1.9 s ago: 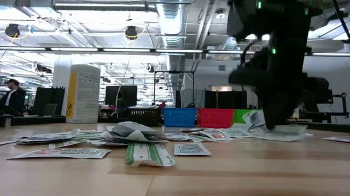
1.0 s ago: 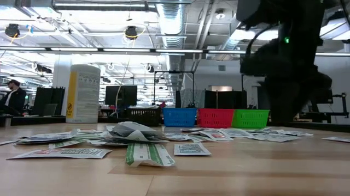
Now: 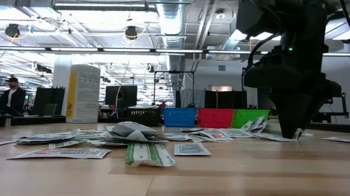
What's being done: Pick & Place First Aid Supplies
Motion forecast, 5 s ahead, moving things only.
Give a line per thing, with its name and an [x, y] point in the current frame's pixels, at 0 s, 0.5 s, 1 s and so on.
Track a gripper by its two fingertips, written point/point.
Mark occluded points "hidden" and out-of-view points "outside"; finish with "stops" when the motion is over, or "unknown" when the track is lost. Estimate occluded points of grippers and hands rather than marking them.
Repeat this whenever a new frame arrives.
green and white bandage packet: [276, 132] [277, 125] [273, 115] [240, 67] hidden hidden hidden hidden hidden hidden [165, 42]
small white printed sachet: [254, 125] [240, 129] [237, 131] stops
robot's left gripper: outside outside outside outside outside outside outside outside outside outside [168, 28]/[168, 28]
robot's right gripper: [291, 143]/[296, 143] [289, 125]/[289, 125] [293, 124]/[293, 124] [249, 62]/[249, 62] outside outside outside outside outside outside/[192, 11] [205, 45]/[211, 53]

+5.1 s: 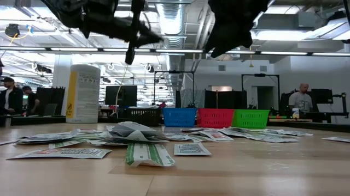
green and white bandage packet: [165, 42] [151, 81] [147, 97] [146, 103] [145, 108] stops
robot's left gripper: [163, 41]/[163, 41] [150, 83]/[150, 83] [147, 90]/[148, 90] [147, 94]/[151, 88] [155, 70]/[157, 66] [151, 28]/[151, 21] outside outside outside outside outside
robot's right gripper: [206, 51]/[211, 57] [191, 64]/[197, 67] [190, 96]/[195, 97] [185, 90]/[190, 91] [187, 91]/[192, 92] [254, 94]/[254, 93] [271, 68]/[271, 66] [285, 78]/[289, 74] [280, 105]/[285, 108] [282, 126]/[286, 126] [278, 133]/[283, 134]

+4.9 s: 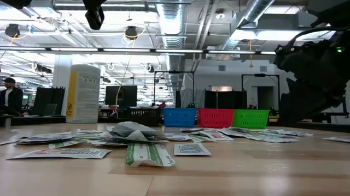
green and white bandage packet: [265, 133] [265, 133] [265, 133] [265, 133] [269, 133] [281, 133] [287, 123] [267, 95] [227, 51] hidden hidden
robot's right gripper: [277, 125]/[282, 126] [271, 149]/[277, 150] [279, 151]/[280, 152] [276, 151]/[279, 151] [281, 153]/[288, 153] [292, 154]/[298, 153] [313, 148]/[313, 148] [280, 107]/[280, 107] [237, 45]/[237, 45] outside outside

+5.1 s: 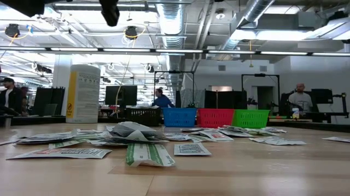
green and white bandage packet: hidden hidden hidden hidden hidden hidden hidden [142, 47] [143, 90] [147, 100] hidden
robot's left gripper: outside outside outside outside outside outside outside [141, 43]/[141, 43] [146, 83]/[146, 83] [148, 96]/[148, 96] [147, 105]/[147, 105]
robot's right gripper: outside outside outside outside outside outside outside [205, 30]/[205, 30] [206, 46]/[206, 47] [206, 50]/[206, 50] [206, 49]/[206, 49]

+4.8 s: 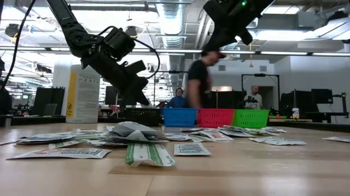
robot's left gripper: [148, 104]/[148, 104] [146, 105]/[148, 105] [146, 99]/[152, 97] [146, 62]/[151, 60] [138, 80]/[144, 85] [150, 80]/[153, 87] [157, 94]/[158, 102] [156, 101]/[156, 110] [156, 85]/[157, 93] [146, 46]/[152, 50] [141, 21]/[137, 6]
robot's right gripper: [206, 50]/[206, 50] [205, 49]/[205, 49] [205, 49]/[205, 49] [205, 47]/[205, 47] [205, 48]/[205, 48] [208, 56]/[208, 56] [208, 57]/[208, 57] [208, 58]/[208, 58] [208, 58]/[208, 58] [207, 57]/[207, 57] [203, 40]/[203, 40]

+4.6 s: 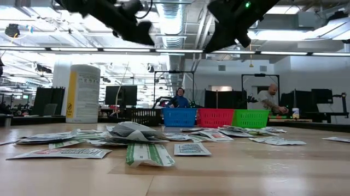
long white bandage packet: [186, 138] [186, 138] [186, 138] [186, 138] [186, 138] [186, 138] [185, 132] [182, 101] [180, 71] hidden hidden
robot's left gripper: [147, 43]/[153, 44] [133, 19]/[127, 2] [117, 2]/outside outside [123, 3]/outside [124, 1]/outside [124, 1]/outside [124, 1]/outside [124, 1]/outside [124, 1]/outside outside
robot's right gripper: [205, 52]/[205, 52] [204, 37]/[204, 37] [203, 21]/[203, 21] [189, 60]/[189, 65] [202, 116]/[198, 115] [207, 151]/[200, 144] [208, 158]/[204, 154] [206, 155]/[206, 155] [191, 66]/[191, 66] outside outside

